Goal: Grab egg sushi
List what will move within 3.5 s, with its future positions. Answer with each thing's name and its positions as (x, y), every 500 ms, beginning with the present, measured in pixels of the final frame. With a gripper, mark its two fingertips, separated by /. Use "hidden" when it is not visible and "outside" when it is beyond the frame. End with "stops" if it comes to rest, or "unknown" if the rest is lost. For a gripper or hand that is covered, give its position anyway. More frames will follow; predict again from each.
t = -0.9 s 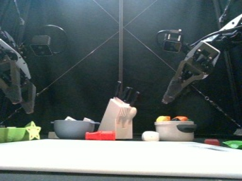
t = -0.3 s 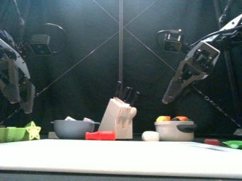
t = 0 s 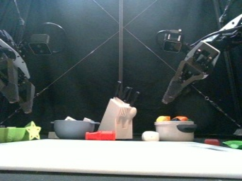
left gripper: (13, 102)/(28, 113) (4, 103)/(13, 113) outside outside outside outside outside outside
right gripper: (165, 103)/(164, 101) (164, 103)/(163, 101) (164, 104)/(163, 102) (164, 106)/(163, 104) (163, 108)/(162, 105) stops

